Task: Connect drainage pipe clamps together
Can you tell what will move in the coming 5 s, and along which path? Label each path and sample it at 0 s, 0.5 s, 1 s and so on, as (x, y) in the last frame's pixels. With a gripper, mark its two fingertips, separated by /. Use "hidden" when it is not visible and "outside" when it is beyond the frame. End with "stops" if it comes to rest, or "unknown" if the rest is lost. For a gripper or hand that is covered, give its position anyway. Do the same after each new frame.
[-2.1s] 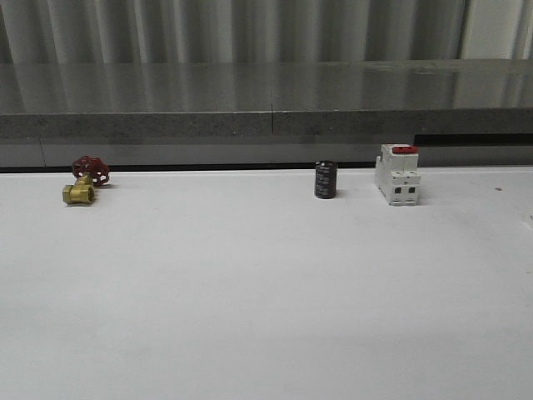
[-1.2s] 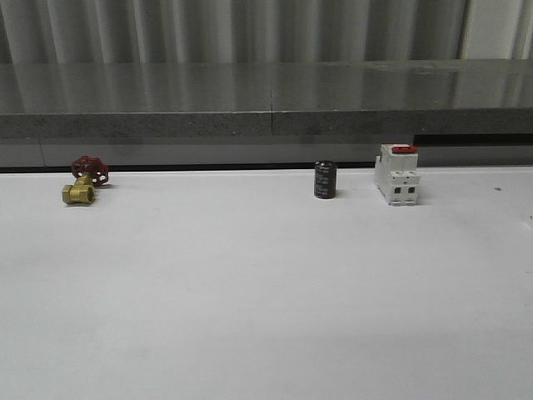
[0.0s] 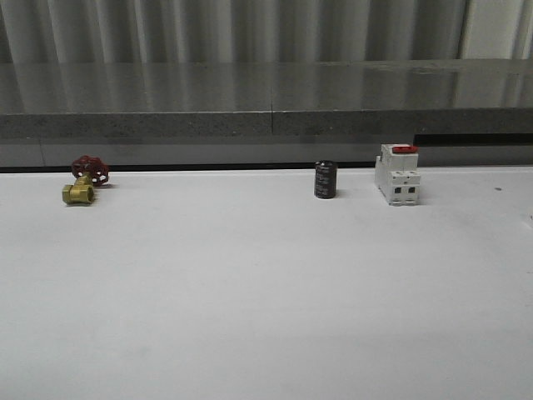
white half-ring pipe clamp: hidden hidden hidden hidden hidden hidden (91, 152) (158, 214) (172, 245) (174, 256) (174, 261)
robot's left gripper: outside outside outside outside outside outside (42, 165)/(57, 162) (124, 237)/(138, 236) (131, 255)/(146, 254) (138, 256)/(152, 255) (120, 258)/(168, 255)

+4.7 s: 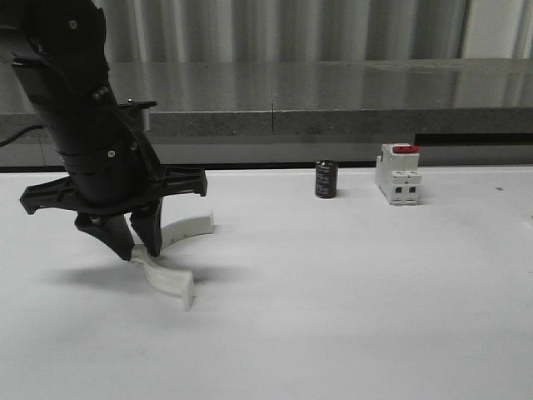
robot's left gripper: (134, 256)/(155, 255) (114, 233)/(165, 231) outside/(16, 15) outside outside outside stops

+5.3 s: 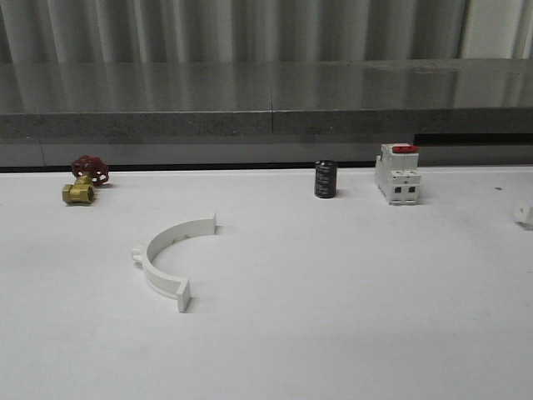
white half-ring pipe clamp: (528, 215) (451, 183) (345, 210) (258, 233) (248, 242) (239, 250) (231, 258) (229, 262) stops
robot's right gripper: outside (482, 188)/(504, 190) (332, 211)/(353, 212) (275, 231)/(295, 233) (268, 239)/(288, 240) (261, 249)/(281, 252) (253, 262)/(273, 265) (241, 260)/(277, 267) (229, 246)/(284, 252) (294, 88)/(350, 93) outside

